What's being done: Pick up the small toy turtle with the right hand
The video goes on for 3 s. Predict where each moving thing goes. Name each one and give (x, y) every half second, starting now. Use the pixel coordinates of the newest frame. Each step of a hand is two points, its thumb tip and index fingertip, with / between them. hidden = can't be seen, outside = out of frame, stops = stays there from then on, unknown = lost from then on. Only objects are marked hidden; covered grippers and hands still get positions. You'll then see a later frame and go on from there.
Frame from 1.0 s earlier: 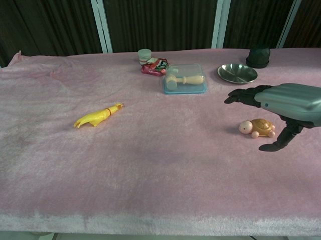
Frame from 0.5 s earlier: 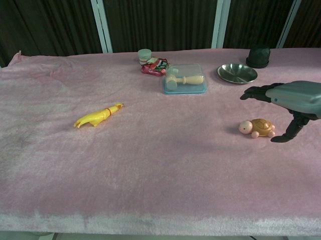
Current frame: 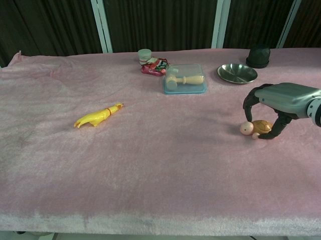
small toy turtle with brown shell: (258, 129) (265, 131) (269, 130) (271, 130) (255, 119) stops
right robot hand: (259, 136)/(250, 121) (258, 139)/(259, 125) (259, 137)/(266, 123) (260, 137)/(268, 122) (272, 134)/(241, 91) outside outside

